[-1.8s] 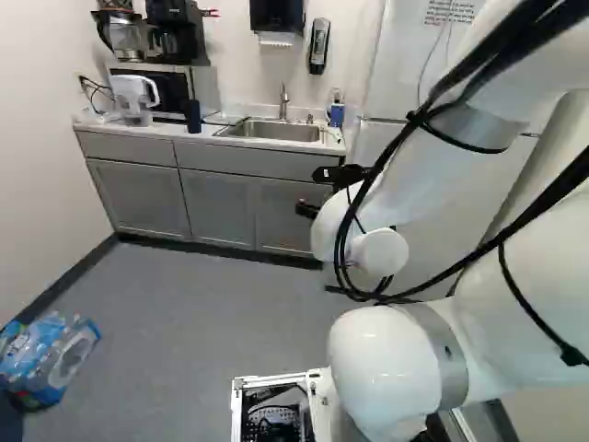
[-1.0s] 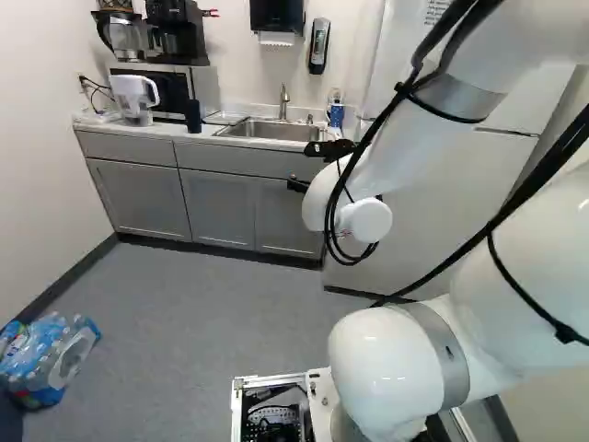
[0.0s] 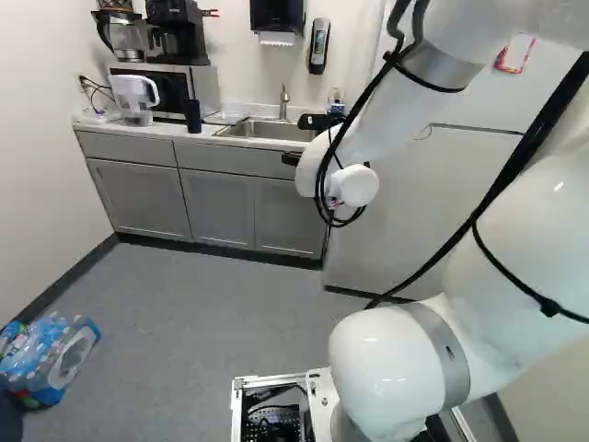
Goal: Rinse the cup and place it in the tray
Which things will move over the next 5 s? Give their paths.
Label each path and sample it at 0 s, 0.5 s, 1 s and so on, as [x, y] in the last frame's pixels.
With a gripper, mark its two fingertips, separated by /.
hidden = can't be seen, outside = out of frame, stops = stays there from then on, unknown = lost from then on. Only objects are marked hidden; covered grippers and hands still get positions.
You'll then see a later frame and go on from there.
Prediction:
black two-finger gripper: [285, 157]/[323, 160] [284, 149]/[322, 153] [284, 145]/[323, 148] [285, 141]/[324, 145] [286, 137]/[326, 141] [287, 133]/[328, 137] [288, 127]/[330, 130] [289, 117]/[332, 121] [290, 108]/[333, 111] [290, 100]/[333, 104] [291, 92]/[334, 96]

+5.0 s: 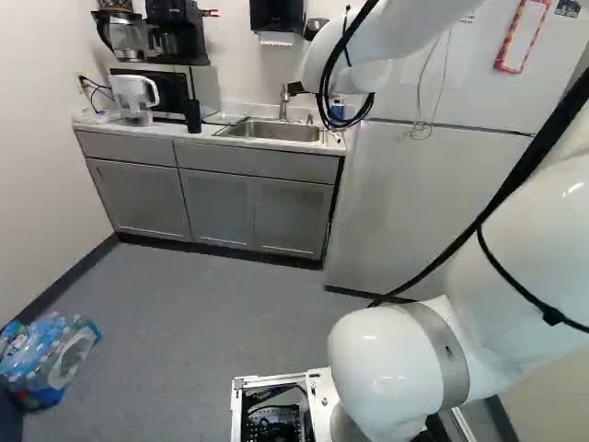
metal faucet handle: [283, 90] [286, 91] [288, 91] [291, 91] [295, 92] [298, 93] [303, 94] [308, 95] [313, 97] [319, 98] [325, 100]
dark blue cup: [192, 116] [194, 117] [196, 118] [199, 119] [201, 123] [201, 125] [202, 129] [203, 133] [204, 137] [205, 143] [206, 148]

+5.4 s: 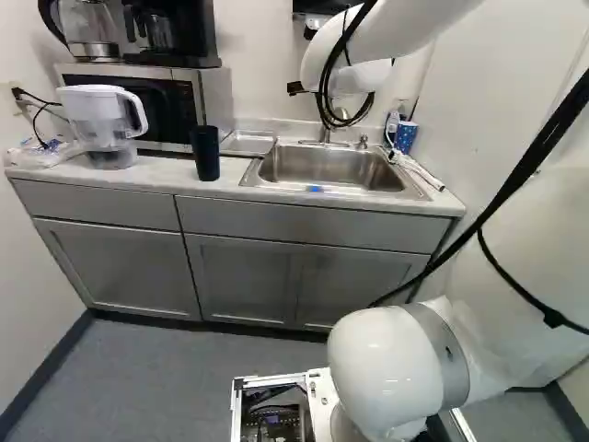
black two-finger gripper: [291, 92]/[334, 96] [291, 92]/[334, 96] [291, 92]/[334, 96] [292, 92]/[334, 96] [293, 92]/[335, 96] [297, 93]/[336, 96] [299, 96]/[336, 98] [301, 98]/[336, 101] [302, 98]/[336, 101] [304, 90]/[338, 93] [305, 85]/[339, 87]

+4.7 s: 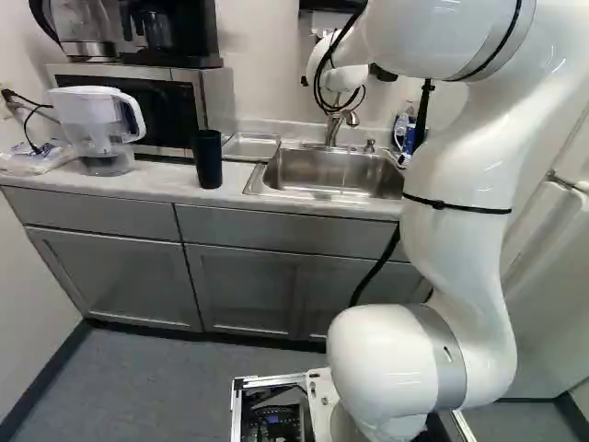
black two-finger gripper: [305, 85]/[339, 87] [305, 85]/[339, 87] [299, 85]/[333, 87] [292, 87]/[328, 90] [290, 95]/[328, 98] [290, 107]/[329, 110] [302, 115]/[343, 118] [314, 123]/[356, 126] [311, 124]/[354, 127] [309, 124]/[352, 127] [296, 124]/[340, 126]

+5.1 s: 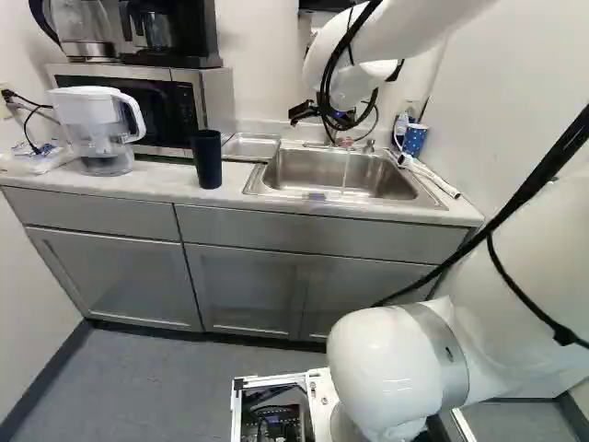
black two-finger gripper: [293, 123]/[337, 126] [277, 123]/[322, 126] [261, 123]/[307, 126] [246, 123]/[293, 126] [240, 122]/[287, 125] [234, 113]/[282, 116] [218, 104]/[266, 107] [200, 102]/[248, 105] [181, 105]/[228, 108] [167, 106]/[215, 109] [164, 111]/[213, 114]

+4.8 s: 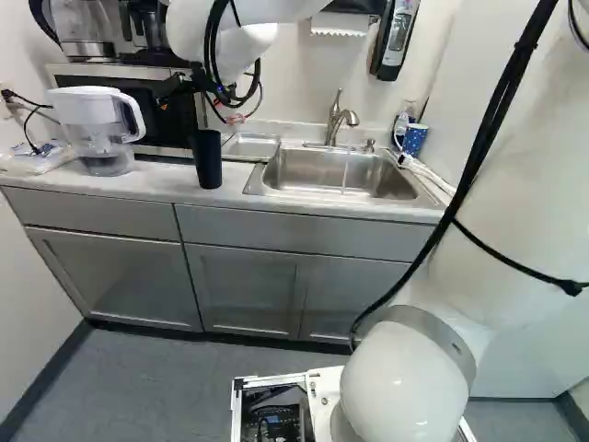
black two-finger gripper: [164, 107]/[213, 110] [165, 118]/[213, 121] [169, 132]/[216, 135] [172, 143]/[219, 146] [177, 152]/[225, 155] [178, 154]/[227, 157] [176, 152]/[225, 155] [174, 151]/[223, 154] [174, 155]/[224, 159] [178, 164]/[228, 167] [184, 165]/[226, 169]

